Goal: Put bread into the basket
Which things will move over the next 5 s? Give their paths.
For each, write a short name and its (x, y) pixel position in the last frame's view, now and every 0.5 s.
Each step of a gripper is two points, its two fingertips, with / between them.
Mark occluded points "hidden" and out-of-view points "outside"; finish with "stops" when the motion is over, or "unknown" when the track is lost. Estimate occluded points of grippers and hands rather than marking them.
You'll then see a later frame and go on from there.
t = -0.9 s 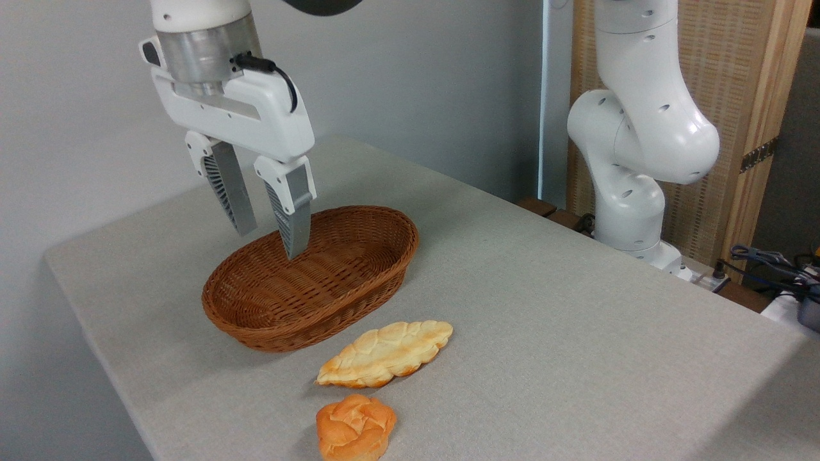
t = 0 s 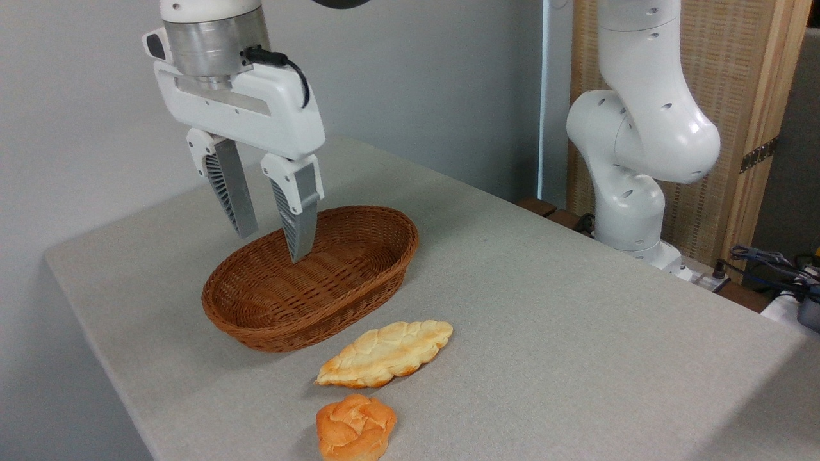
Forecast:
long pale leaf-shaped bread: (386, 353) (386, 353) (386, 353) (383, 353) (380, 352) (375, 348) (370, 344) (329, 290) (284, 241) (273, 247) (274, 251)
robot gripper: (246, 237)/(295, 261) (326, 280)/(363, 316) (398, 319)/(423, 357) (392, 336)/(411, 368) (384, 345)/(399, 373) (375, 340)/(389, 366) (365, 335)/(378, 360) (326, 281)/(338, 303) (284, 233)/(295, 254) (275, 242)/(286, 263) (277, 247)/(288, 269)

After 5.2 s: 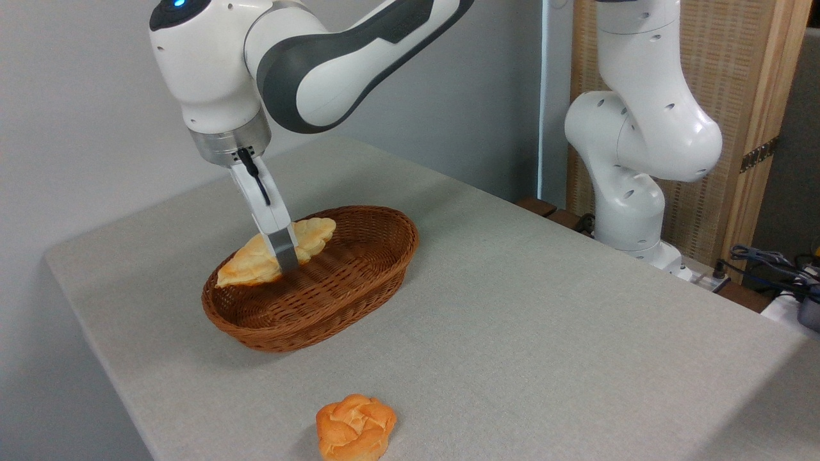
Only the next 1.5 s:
long pale leaf-shaped bread: (274, 252) (288, 292) stops
robot gripper: (278, 250)/(290, 271) (274, 242)/(293, 275) (278, 220)/(311, 255) (281, 223)/(325, 256)

